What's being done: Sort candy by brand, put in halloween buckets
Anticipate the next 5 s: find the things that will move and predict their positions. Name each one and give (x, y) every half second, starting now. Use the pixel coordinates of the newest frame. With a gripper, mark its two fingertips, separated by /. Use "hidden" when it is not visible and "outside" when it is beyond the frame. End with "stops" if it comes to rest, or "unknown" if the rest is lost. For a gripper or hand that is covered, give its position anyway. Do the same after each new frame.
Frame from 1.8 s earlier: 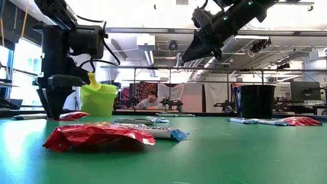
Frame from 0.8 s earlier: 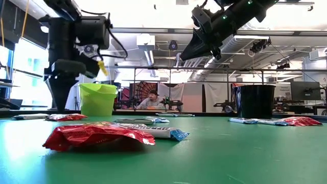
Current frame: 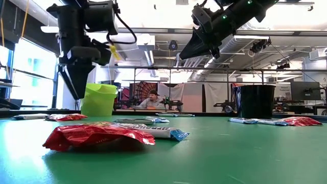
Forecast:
red Skittles packet: (66, 117) (66, 117) (68, 117) (66, 109) (76, 93) (95, 73) hidden hidden hidden hidden hidden
robot's left gripper: (78, 98)/(82, 98) (80, 106)/(83, 111) (79, 117)/(80, 121) (75, 115)/(75, 115) (89, 82)/(89, 82) (105, 62)/(105, 62) (102, 80)/(102, 80) (100, 78)/(104, 79) (96, 83)/(96, 84) (94, 91)/(94, 91) (103, 75)/(103, 75)

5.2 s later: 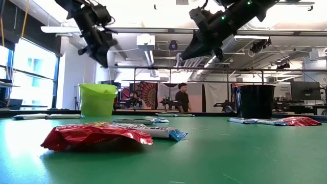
red Skittles packet: (299, 121) (299, 121) (299, 121) (299, 121) (299, 121) (299, 121) (299, 121) (295, 118) (267, 98) (212, 47) (176, 13)
robot's left gripper: (107, 67)/(107, 67) (126, 42)/(126, 42) (130, 32)/(130, 32) (131, 32)/(131, 32) (135, 40)/(135, 40) (135, 38)/(135, 38) (135, 38)/(135, 38) (136, 35)/(136, 35) (136, 33)/(136, 33) (144, 21)/(145, 14) (157, 14)/(160, 3)
robot's right gripper: (182, 59)/(182, 59) (188, 70)/(188, 70) (227, 69)/(227, 69) (271, 90)/(275, 91) (287, 100)/(297, 101) (285, 109)/(298, 111) (297, 121)/(311, 123) (294, 123)/(306, 125) (279, 102)/(280, 102) (204, 26)/(204, 26) (180, 15)/(180, 15)

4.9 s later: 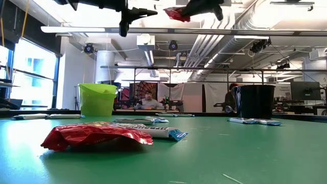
red Skittles packet: (177, 14) (171, 8) (165, 5) (145, 28) (106, 66) (100, 79) (100, 84) (100, 87) hidden hidden hidden
robot's left gripper: (158, 12)/(160, 0) (158, 12)/(160, 2) (159, 2)/(159, 1) (145, 20)/(145, 20) (101, 61)/(101, 61) (96, 79)/(96, 79) (98, 80)/(101, 80) (98, 72)/(104, 72) (100, 89)/(100, 89) (99, 84)/(99, 84) (112, 58)/(112, 58)
robot's right gripper: (183, 16)/(183, 16) (172, 6)/(172, 6) (172, 6)/(174, 10) (177, 14)/(183, 23) (185, 26)/(192, 34) (185, 29)/(191, 36) (185, 29)/(191, 36) (185, 29)/(191, 36) (185, 30)/(192, 37) (186, 31)/(192, 38) (193, 33)/(197, 38)

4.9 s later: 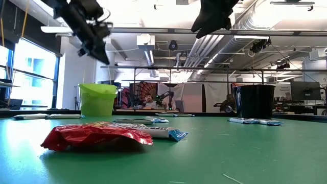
red Skittles packet: (96, 136) (96, 136) (96, 136) (96, 136) (96, 136) (96, 136) (96, 136) (95, 134) (86, 123) (94, 87) (127, 33)
robot's left gripper: (109, 64)/(109, 64) (127, 28)/(127, 28) (130, 7)/(130, 7) (141, 3)/(141, 3) (136, 5)/(135, 2) (97, 60)/(86, 41) (73, 111)/(62, 106) (74, 134)/(63, 143) (47, 140)/(22, 148) (56, 88)/(44, 85) (121, 32)/(121, 30)
robot's right gripper: (193, 32)/(197, 38) (193, 53)/(193, 53) (205, 46)/(205, 46) (226, 36)/(226, 36) (235, 31)/(235, 31) (238, 36)/(238, 36) (238, 36)/(238, 36) (238, 36)/(238, 36) (238, 36)/(238, 36) (237, 35)/(237, 35) (236, 34)/(236, 34)

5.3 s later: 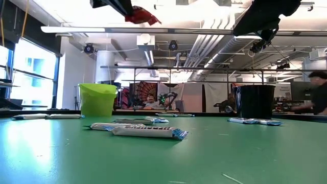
red Skittles packet: (142, 16) (121, 41) (105, 66) (100, 78) (97, 86) hidden hidden hidden hidden hidden hidden
robot's left gripper: (131, 19)/(131, 18) (115, 40)/(116, 40) (99, 64)/(100, 64) (94, 75)/(95, 75) (94, 78)/(97, 78) (102, 69)/(105, 68) (104, 77)/(104, 77) (99, 81)/(99, 81) (100, 73)/(100, 73) (95, 70)/(95, 70) (107, 70)/(107, 70)
robot's right gripper: (235, 34)/(235, 34) (224, 39)/(224, 39) (211, 49)/(211, 49) (209, 52)/(209, 52) (208, 54)/(208, 54) (208, 55)/(208, 55) (207, 56)/(207, 56) (207, 56)/(207, 56) (209, 60)/(209, 60) (210, 60)/(210, 60) (209, 66)/(209, 66)

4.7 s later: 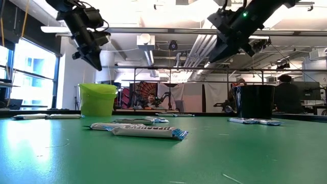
white and blue Hershey's bar: (243, 121) (243, 121) (243, 121) (243, 121) (243, 121) (243, 121) (243, 121) (243, 121) (243, 121) (229, 106) (210, 87)
robot's left gripper: (100, 70)/(100, 70) (109, 70)/(109, 70) (102, 76)/(102, 76) (101, 88)/(101, 88) (102, 83)/(102, 83) (90, 89)/(90, 89) (100, 67)/(100, 67) (105, 35)/(105, 35) (118, 22)/(118, 22) stops
robot's right gripper: (209, 62)/(209, 62) (206, 65)/(206, 65) (198, 62)/(198, 62) (198, 62)/(198, 62) (198, 62)/(198, 62) (198, 62)/(198, 62) (199, 63)/(199, 63) (232, 84)/(235, 85) (228, 114)/(238, 114) (227, 123)/(238, 123) (229, 121)/(230, 121)

